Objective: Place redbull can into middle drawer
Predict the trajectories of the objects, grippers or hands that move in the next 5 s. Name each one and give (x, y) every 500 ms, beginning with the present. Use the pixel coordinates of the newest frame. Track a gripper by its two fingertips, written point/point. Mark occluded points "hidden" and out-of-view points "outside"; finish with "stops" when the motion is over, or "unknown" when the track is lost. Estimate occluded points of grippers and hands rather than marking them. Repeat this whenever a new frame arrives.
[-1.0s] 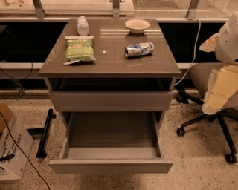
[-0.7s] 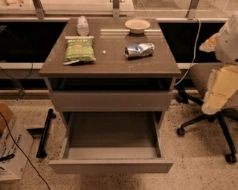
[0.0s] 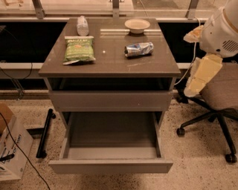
blue and silver Red Bull can: (139, 50) (139, 50) (139, 50) (139, 50) (139, 50) (139, 50) (139, 50) (139, 51) (139, 50) (142, 42) (147, 36)
robot gripper with yellow fingers: (188, 94)/(185, 39) (174, 81)/(173, 31) (167, 77)/(170, 28) (154, 70)/(157, 31) (141, 63)/(145, 33) (136, 63)/(139, 36) (133, 65)/(136, 39) (133, 62)/(136, 42) (135, 56)/(136, 46) (138, 48)/(139, 37) (143, 43)/(144, 32)

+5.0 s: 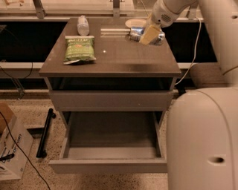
blue and silver Red Bull can: (147, 36) (155, 37) (142, 62) (125, 98) (119, 111) (115, 117) (113, 127) (114, 134) (115, 138) (117, 138) (119, 139)
robot gripper with yellow fingers: (143, 43)/(144, 32) (149, 45)/(151, 32) (136, 71)/(138, 56) (119, 105)/(121, 93) (114, 118)/(116, 107) (110, 124)/(111, 113) (109, 132)/(110, 122) (109, 139)/(112, 129) (110, 142)/(113, 134) (113, 143)/(115, 134) (115, 143)/(117, 135)

